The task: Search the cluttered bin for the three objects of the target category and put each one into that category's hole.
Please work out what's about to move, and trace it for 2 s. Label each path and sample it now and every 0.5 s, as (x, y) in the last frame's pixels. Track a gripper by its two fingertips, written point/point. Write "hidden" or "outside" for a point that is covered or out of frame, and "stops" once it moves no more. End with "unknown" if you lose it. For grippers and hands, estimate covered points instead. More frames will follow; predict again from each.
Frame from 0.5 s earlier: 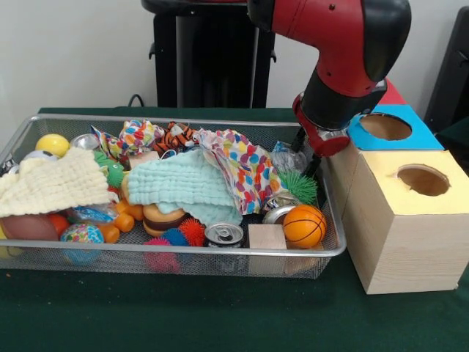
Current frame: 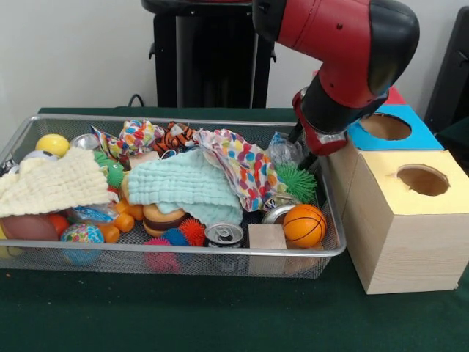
crushed clear plastic bottle: (284, 153) (267, 160) (259, 159) (249, 161) (245, 166)
green spiky ball: (292, 183) (280, 190) (278, 190) (279, 189) (273, 192)
polka-dot wrapping paper: (239, 168) (229, 170) (223, 169) (222, 170) (218, 166)
crushed silver can: (281, 210) (277, 212) (274, 213) (274, 213) (269, 215)
gripper: (297, 163)/(288, 143) (278, 171)/(269, 149) (272, 166)/(265, 148) (265, 167)/(265, 167) (257, 173)/(257, 173)

